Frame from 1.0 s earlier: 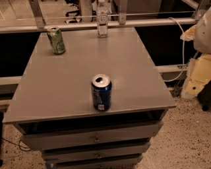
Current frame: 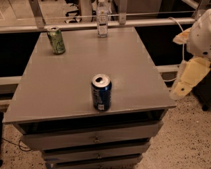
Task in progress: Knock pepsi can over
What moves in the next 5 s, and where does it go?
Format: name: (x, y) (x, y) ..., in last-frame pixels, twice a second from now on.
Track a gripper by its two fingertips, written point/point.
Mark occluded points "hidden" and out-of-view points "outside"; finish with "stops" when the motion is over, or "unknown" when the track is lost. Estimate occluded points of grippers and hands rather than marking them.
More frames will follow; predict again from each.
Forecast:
blue Pepsi can: (102, 93) (102, 93) (102, 93) (102, 93) (102, 93) (99, 87) (98, 80) (93, 69) (95, 64) (98, 63) (90, 64)
robot gripper: (175, 97)/(174, 40) (139, 101)/(149, 52) (109, 106)/(126, 60) (99, 108)/(117, 63) (89, 109)/(107, 66) (89, 98)/(107, 58) (88, 81)/(106, 44) (85, 73)/(104, 39) (85, 77)/(103, 45) (86, 85)/(103, 54) (86, 91)/(103, 60)

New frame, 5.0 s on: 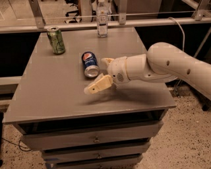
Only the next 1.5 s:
robot gripper: (86, 91)/(103, 60) (90, 92)/(106, 61) (97, 91)/(113, 60) (118, 82)/(135, 51)

